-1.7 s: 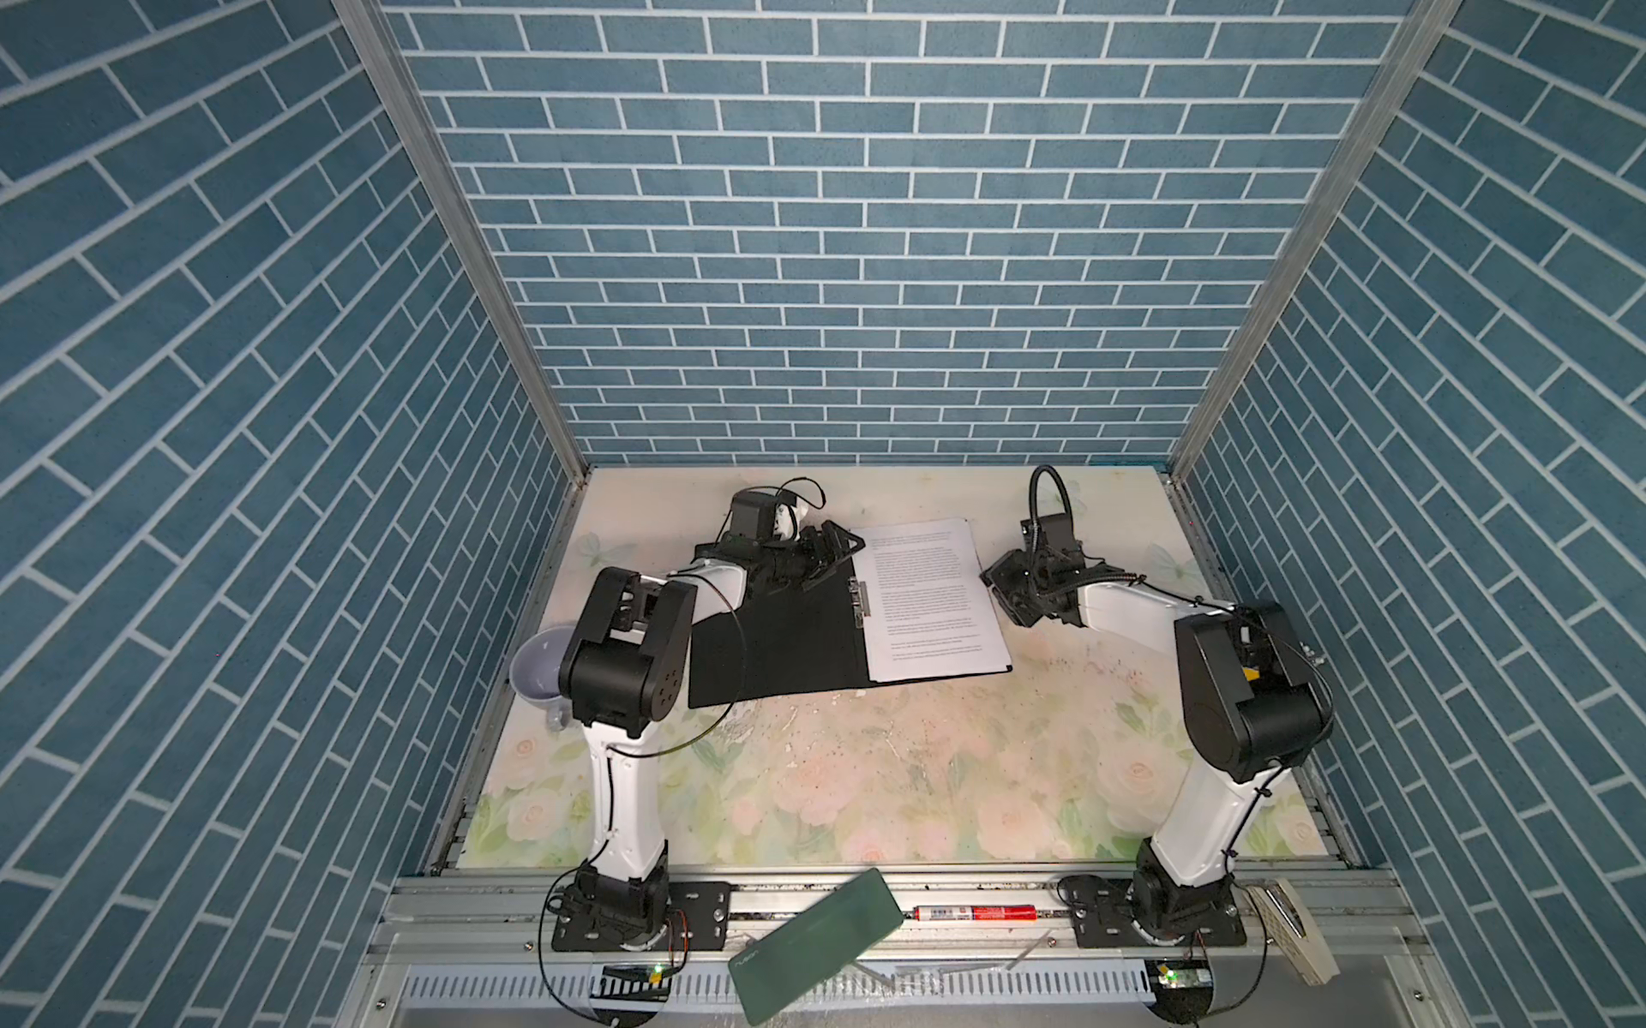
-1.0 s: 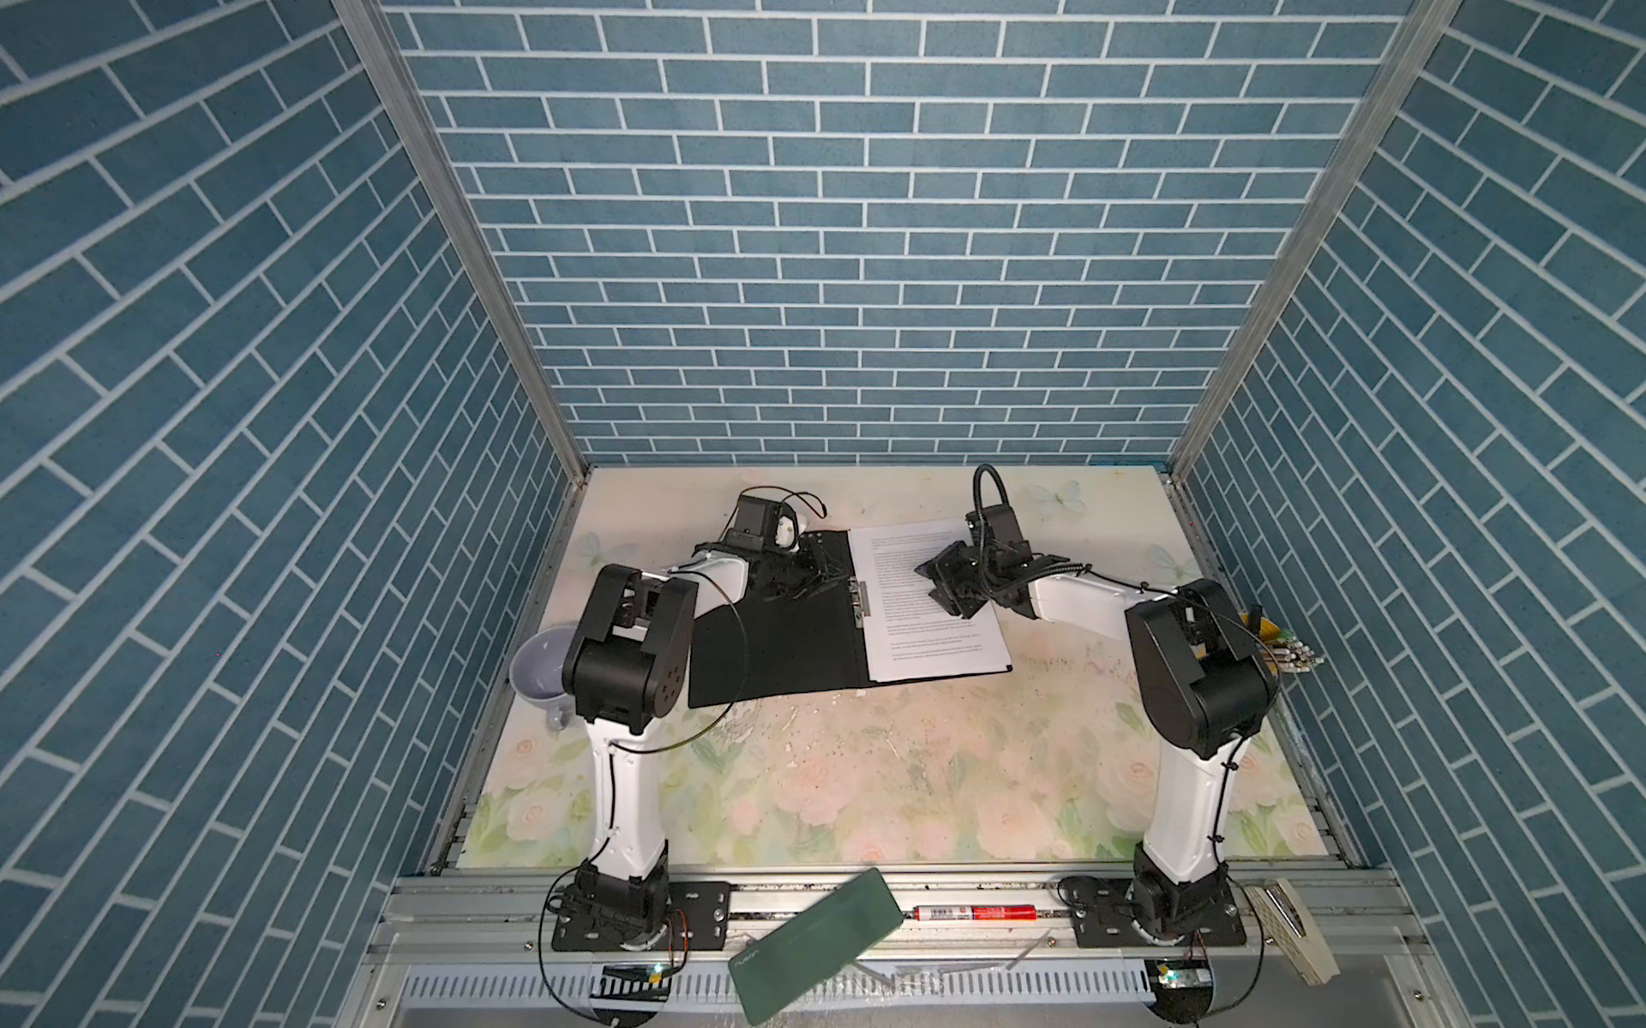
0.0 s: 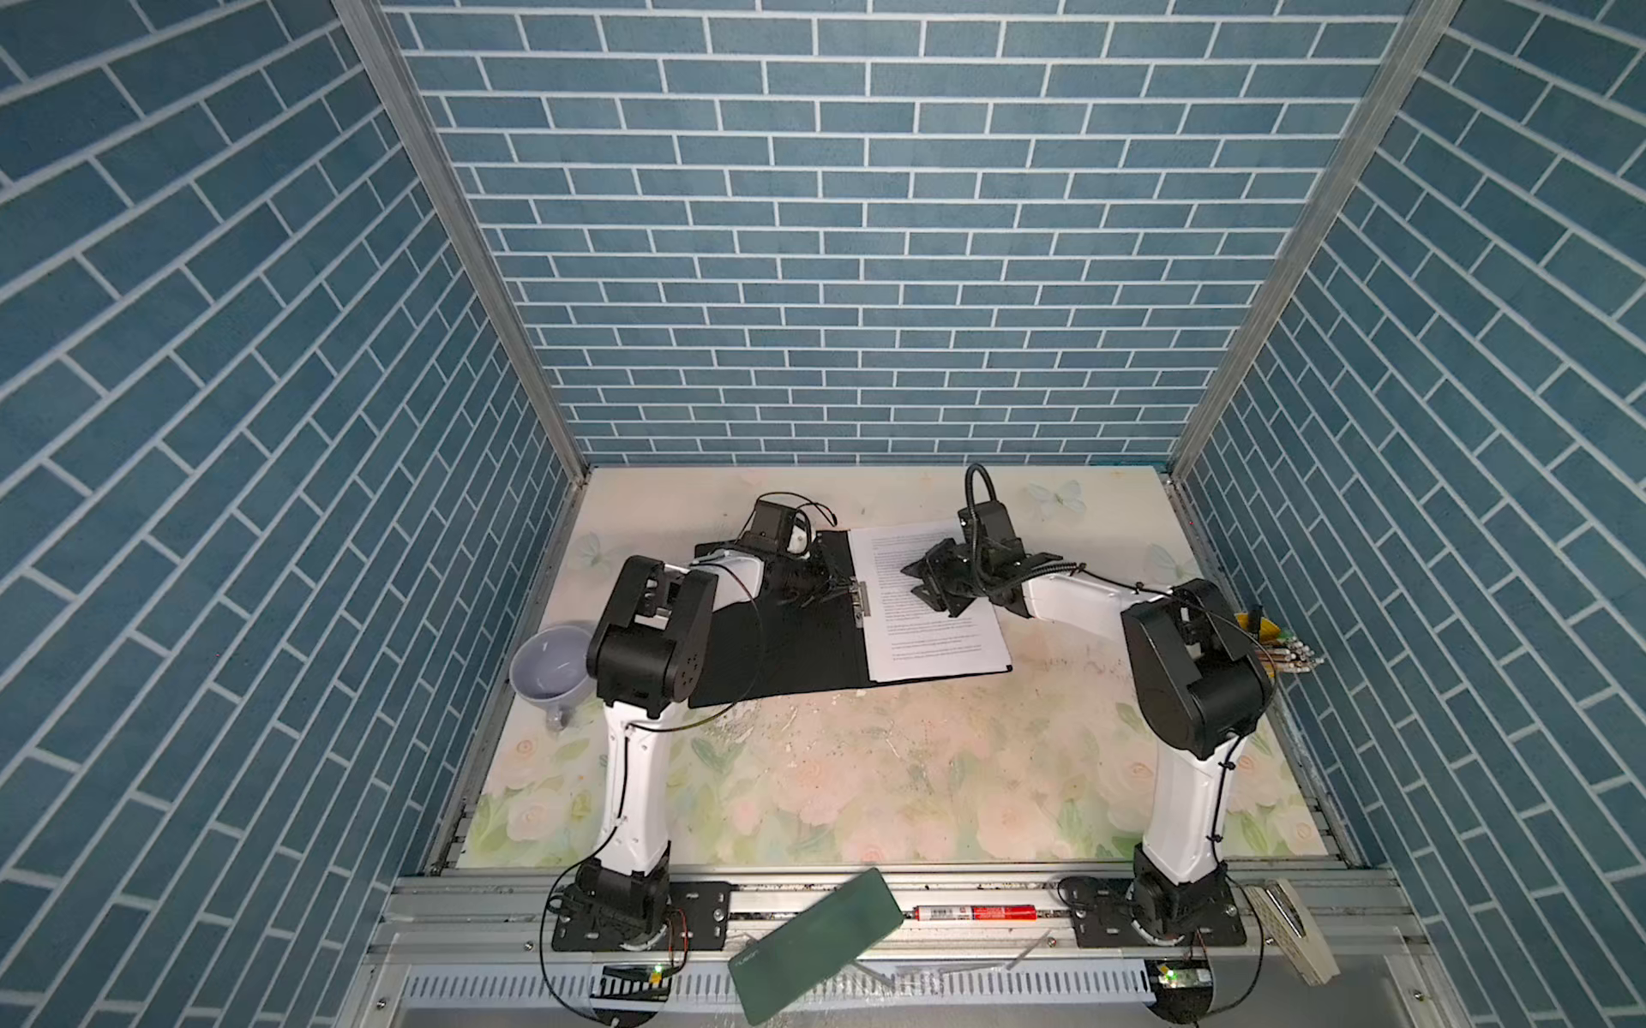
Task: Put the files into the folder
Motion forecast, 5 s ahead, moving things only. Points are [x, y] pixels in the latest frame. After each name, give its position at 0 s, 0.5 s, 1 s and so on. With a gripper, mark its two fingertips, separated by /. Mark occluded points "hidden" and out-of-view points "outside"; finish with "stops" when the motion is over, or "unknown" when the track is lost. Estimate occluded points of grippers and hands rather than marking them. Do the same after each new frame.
robot's right gripper: [903, 570]/[911, 588] [878, 570]/[886, 587] [867, 578]/[872, 589] [860, 589]/[864, 598] stops

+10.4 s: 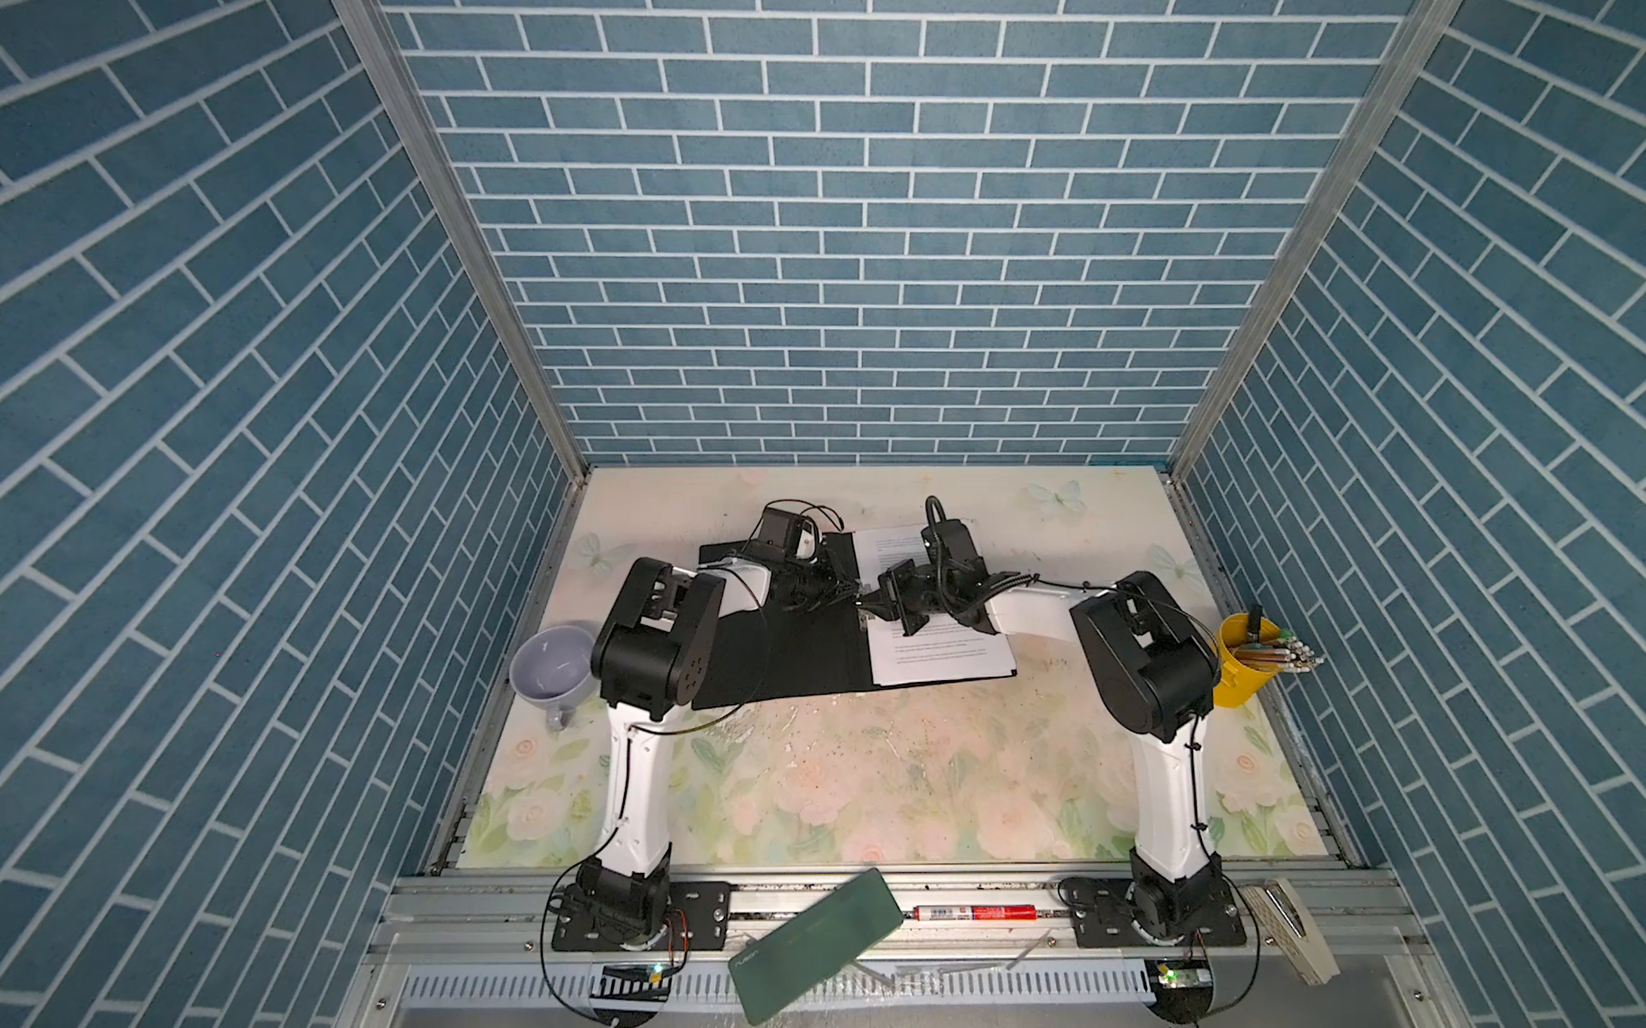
robot's right gripper: [855, 601]/[856, 604] [860, 610]/[860, 610] [872, 620]/[873, 621] [881, 629]/[881, 630] [884, 636]/[884, 637] [885, 636]/[885, 637] [888, 638]/[888, 638] [890, 642]/[891, 643] [887, 638]/[888, 638] [888, 634]/[891, 637] [888, 621]/[900, 635]

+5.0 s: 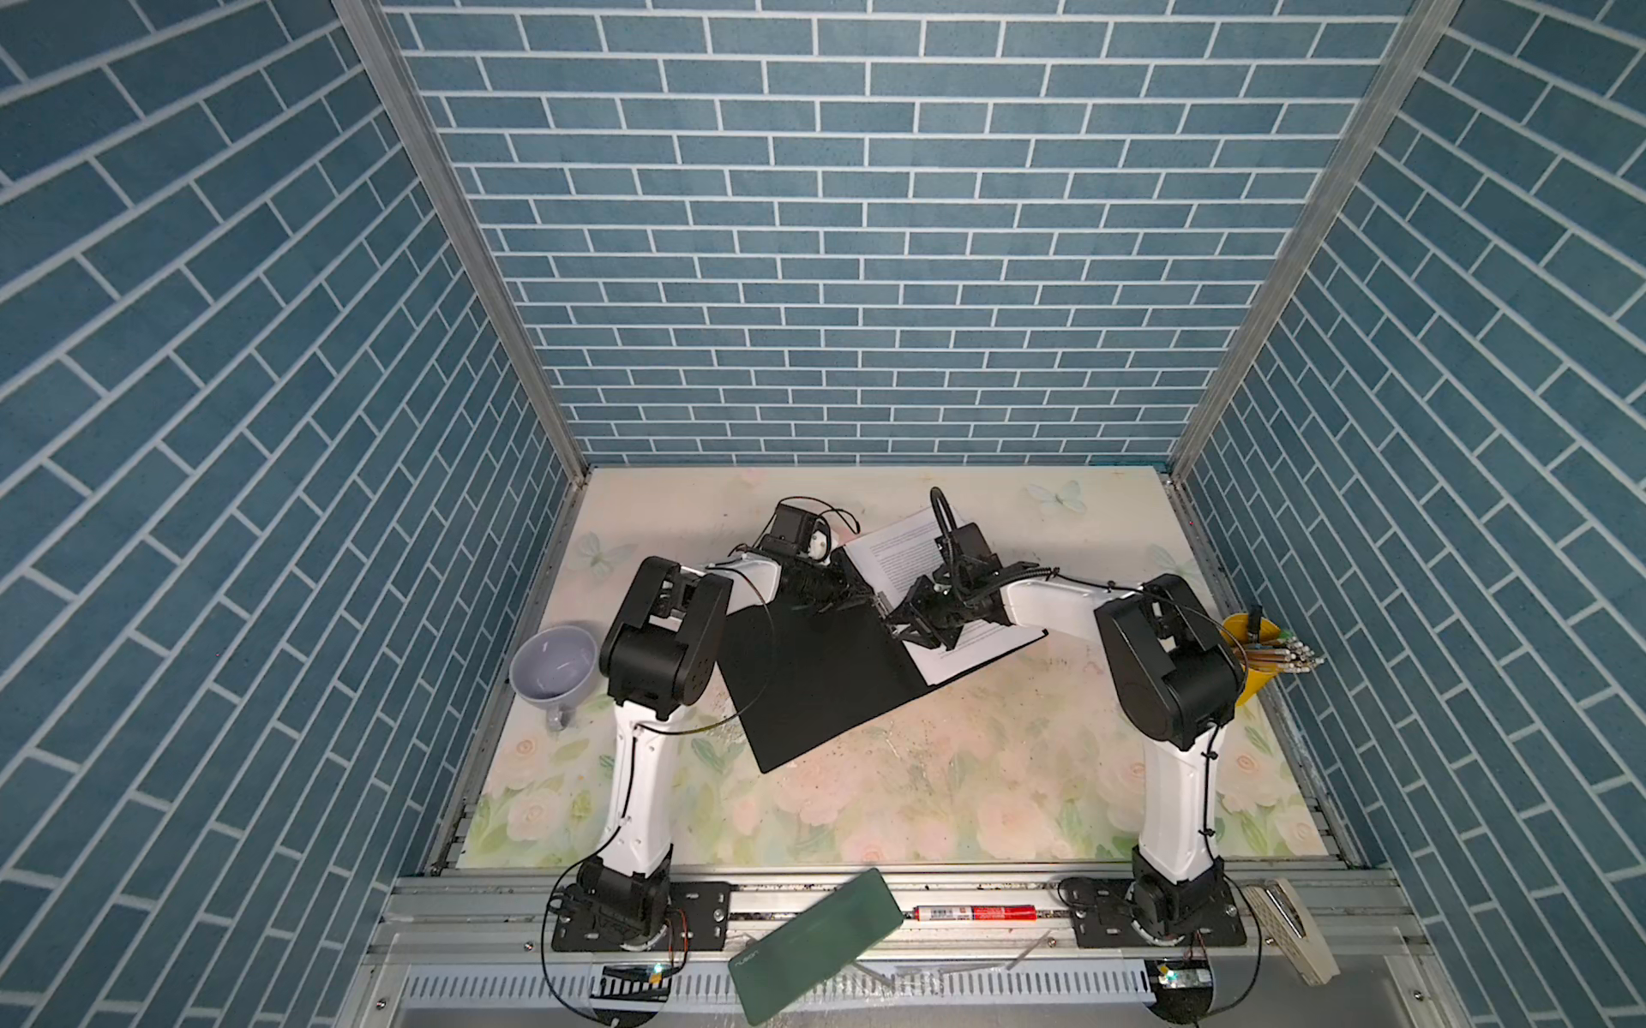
robot's left gripper: [863, 598]/[871, 592] [858, 598]/[872, 588] [839, 607]/[868, 588] [791, 624]/[836, 598] [743, 644]/[792, 617] [713, 670]/[765, 639] [712, 679]/[761, 643] [719, 670]/[767, 635] [728, 644]/[771, 607] [736, 604]/[779, 573] [723, 636]/[770, 606]
robot's right gripper: [888, 621]/[900, 635] [898, 612]/[913, 628] [942, 569]/[964, 588] [989, 554]/[1027, 580] [1016, 553]/[1055, 582] [1018, 560]/[1053, 588] [1011, 566]/[1040, 590] [1011, 577]/[1036, 601] [1014, 591]/[1037, 615] [1023, 628]/[1047, 654] [1027, 608]/[1058, 639]

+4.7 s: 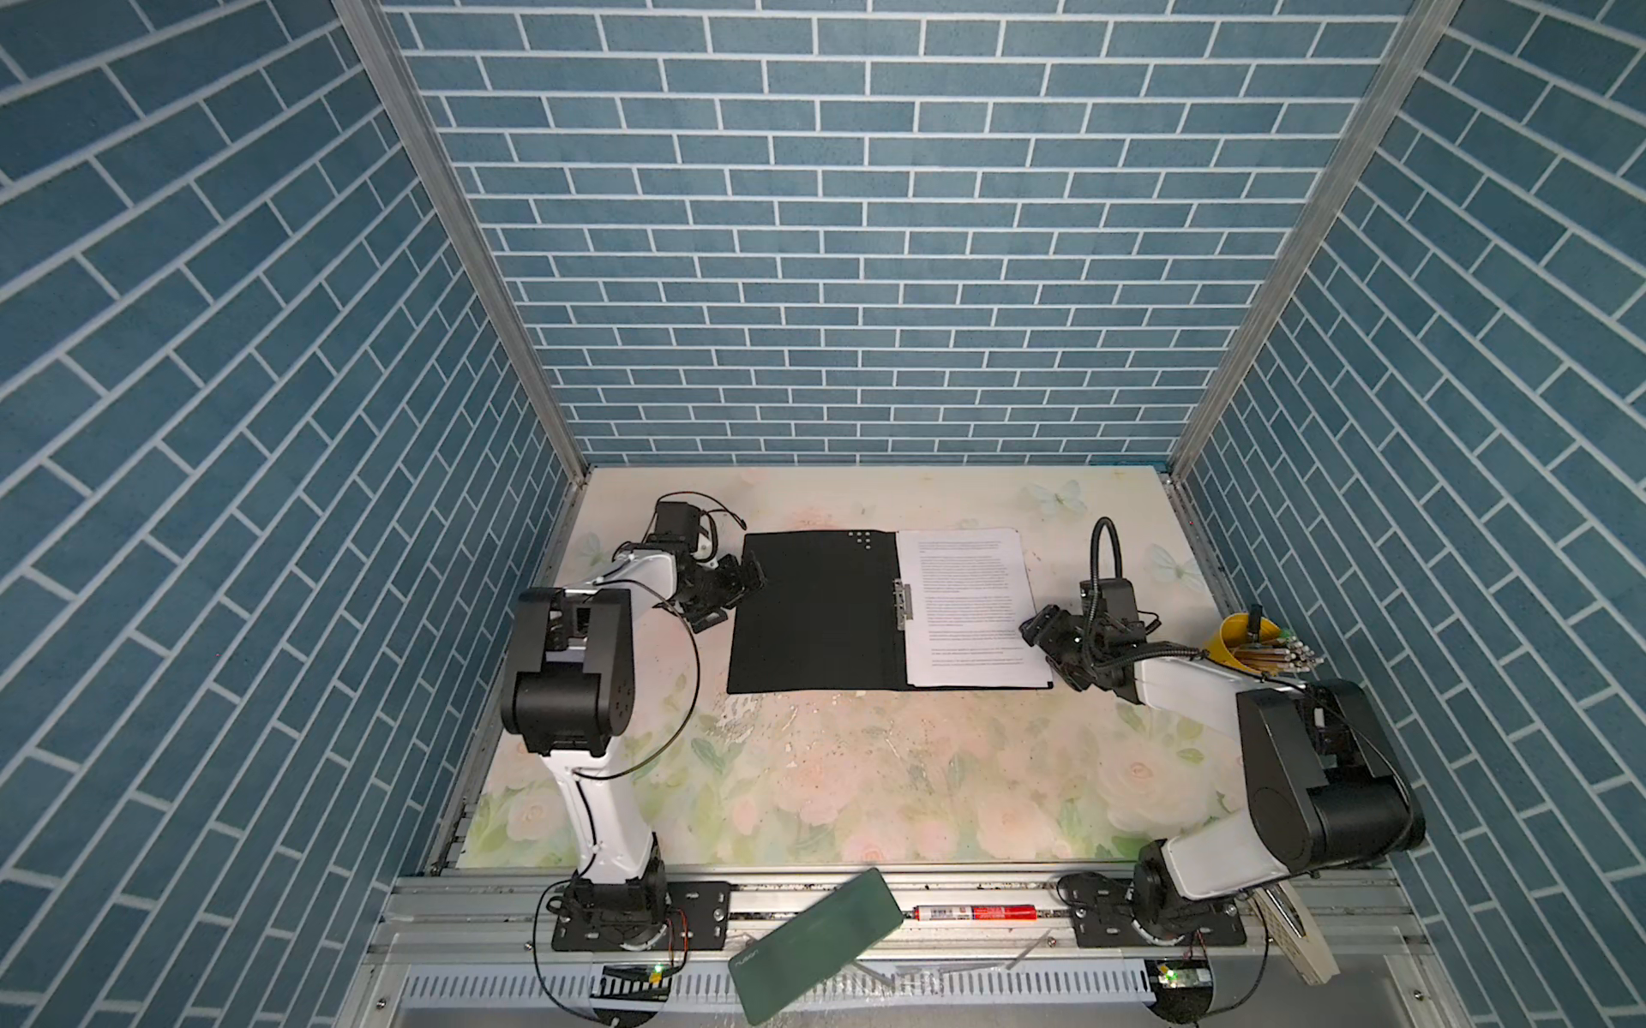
orange folder with black interior: [890, 609] [890, 609] [890, 609] [895, 604] [898, 586] [913, 576] [939, 578] [961, 592] stops
robot's left gripper: [729, 615]/[773, 584] [726, 639]/[772, 610] [736, 638]/[779, 609] [744, 621]/[779, 585] [755, 566]/[774, 526] [791, 521]/[807, 485] [872, 509]/[891, 481] [919, 535]/[948, 511] [890, 558]/[929, 538] [850, 563]/[899, 545] [798, 577]/[855, 560]
robot's right gripper: [1024, 628]/[1053, 658] [1017, 588]/[1045, 616] [1011, 590]/[1037, 615] [1016, 591]/[1040, 616] [1016, 591]/[1041, 616] [1014, 592]/[1039, 617] [1009, 594]/[1033, 619] [1037, 617]/[1070, 645] [1109, 605]/[1159, 631] [1133, 614]/[1200, 635] [1133, 616]/[1196, 636]

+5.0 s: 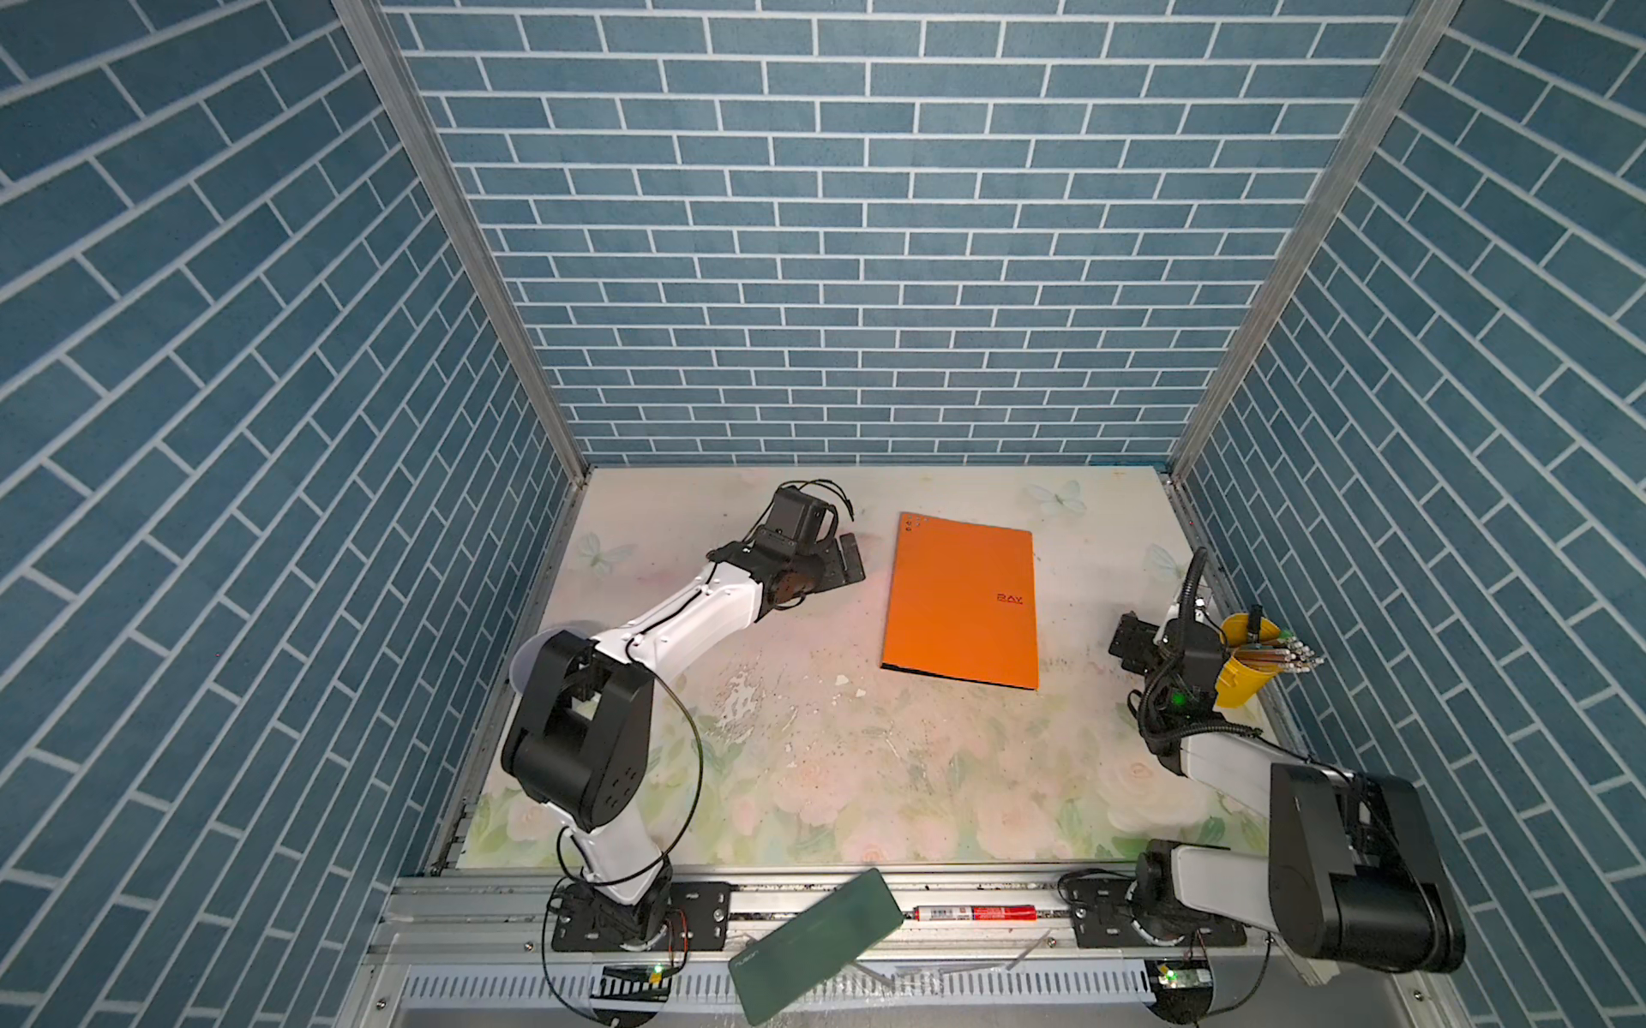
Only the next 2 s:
robot's left gripper: [803, 575]/[859, 558] [735, 585]/[798, 572] [628, 602]/[692, 599] stops
robot's right gripper: [1133, 616]/[1197, 635] [1110, 617]/[1167, 631] stops

